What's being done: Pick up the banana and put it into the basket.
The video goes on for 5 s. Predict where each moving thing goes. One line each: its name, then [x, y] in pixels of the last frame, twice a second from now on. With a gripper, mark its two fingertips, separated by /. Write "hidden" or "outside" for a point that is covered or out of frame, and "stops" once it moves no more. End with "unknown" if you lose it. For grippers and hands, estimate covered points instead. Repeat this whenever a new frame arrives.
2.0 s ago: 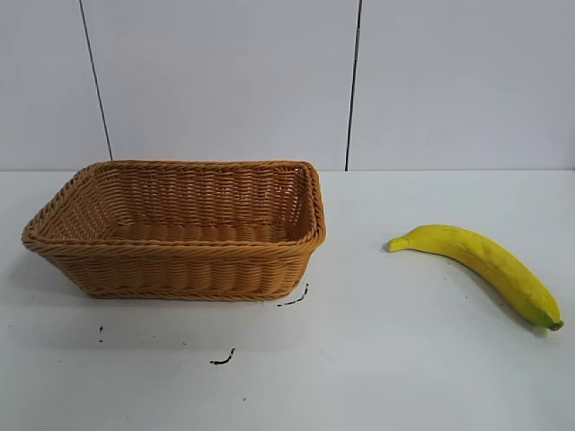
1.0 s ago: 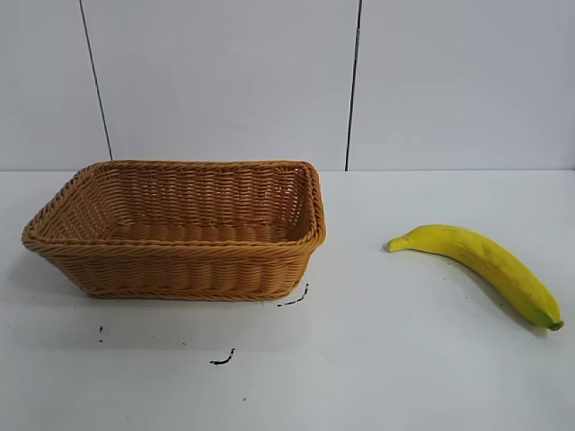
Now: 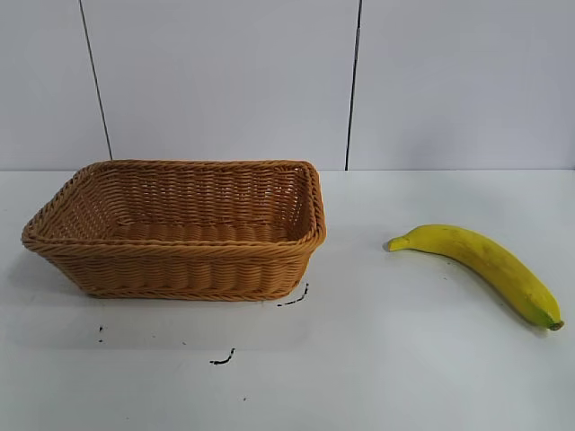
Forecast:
yellow banana: [487, 265] [487, 265] [487, 265] [487, 265] [487, 265] [486, 266] [485, 242] [488, 180] [490, 118] [406, 100] [237, 119]
black robot gripper: outside [503, 189]/[573, 178] [481, 205]/[550, 190] [459, 252]/[526, 236] [455, 281]/[514, 265] [462, 277]/[507, 262] [473, 253]/[507, 238] [476, 192]/[511, 177] [478, 132]/[515, 116] [394, 116]/[430, 99] [232, 135]/[265, 116]

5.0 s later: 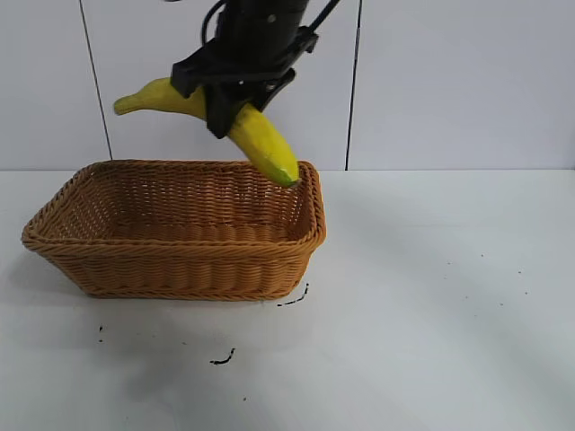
yellow banana: [223, 120] [184, 170] [187, 204] [197, 225] [202, 231] [206, 234] stops
black robot gripper: [218, 137]/[251, 118] [186, 188]/[208, 169] [177, 210]/[199, 191] [203, 207]/[235, 189] [280, 169]/[335, 160] [356, 149]/[429, 146] [430, 158]/[514, 158] [477, 163]/[568, 166] outside outside outside

